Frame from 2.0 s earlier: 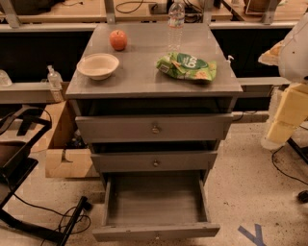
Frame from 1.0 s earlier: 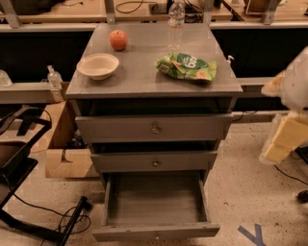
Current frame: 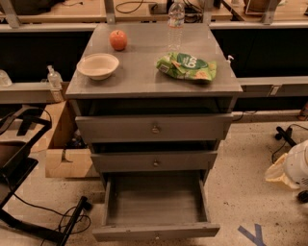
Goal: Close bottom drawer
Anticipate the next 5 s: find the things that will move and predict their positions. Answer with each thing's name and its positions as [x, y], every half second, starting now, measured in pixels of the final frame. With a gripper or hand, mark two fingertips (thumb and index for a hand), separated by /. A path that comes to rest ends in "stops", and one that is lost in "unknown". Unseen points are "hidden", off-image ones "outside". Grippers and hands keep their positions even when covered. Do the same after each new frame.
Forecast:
robot gripper: [266, 174]/[266, 180] [262, 176]/[262, 181] [248, 190]/[246, 197] [227, 206]/[225, 211] [213, 217]/[212, 222] [202, 227]/[201, 231] [193, 235]/[192, 240] [188, 243]/[187, 244] [181, 244]/[180, 244] stops

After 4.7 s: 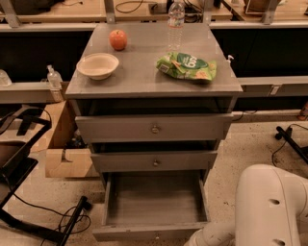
gray wooden drawer: [156, 206] [156, 206] [156, 204] [156, 202] [155, 200] [155, 199] [155, 196] [155, 194] [155, 192] [155, 190] [154, 189]
black VR controller: hidden hidden hidden hidden hidden [23, 241] [25, 239] [27, 237] [26, 235] [24, 231] hidden
robot gripper: [183, 244]/[182, 244] [181, 244]/[180, 244] [174, 241]/[173, 243] [168, 234]/[166, 238] [167, 230]/[166, 234] [167, 229]/[165, 233] [165, 222]/[163, 226] [163, 217]/[162, 221] [163, 214]/[161, 218] [161, 211]/[160, 215] [160, 209]/[158, 213]
human hand: outside outside outside outside outside [26, 244]/[44, 239] [26, 242]/[47, 234] [27, 239]/[49, 231] [25, 237]/[47, 229] [23, 232]/[46, 225] outside

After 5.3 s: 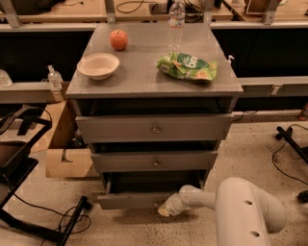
robot gripper: [159, 208]/[158, 212] [159, 208]/[157, 214] [158, 205]/[155, 219] [163, 214]/[161, 221] [167, 225]/[166, 229] [166, 223]/[165, 227] [166, 221]/[164, 224] [165, 209]/[164, 212] [165, 204]/[164, 208] [164, 205]/[162, 209] [164, 201]/[163, 205]

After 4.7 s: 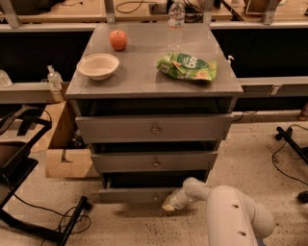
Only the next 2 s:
robot gripper: [164, 203]/[162, 207] [164, 200]/[163, 204] [165, 198]/[164, 202] [167, 195]/[165, 199] [168, 191]/[167, 194]

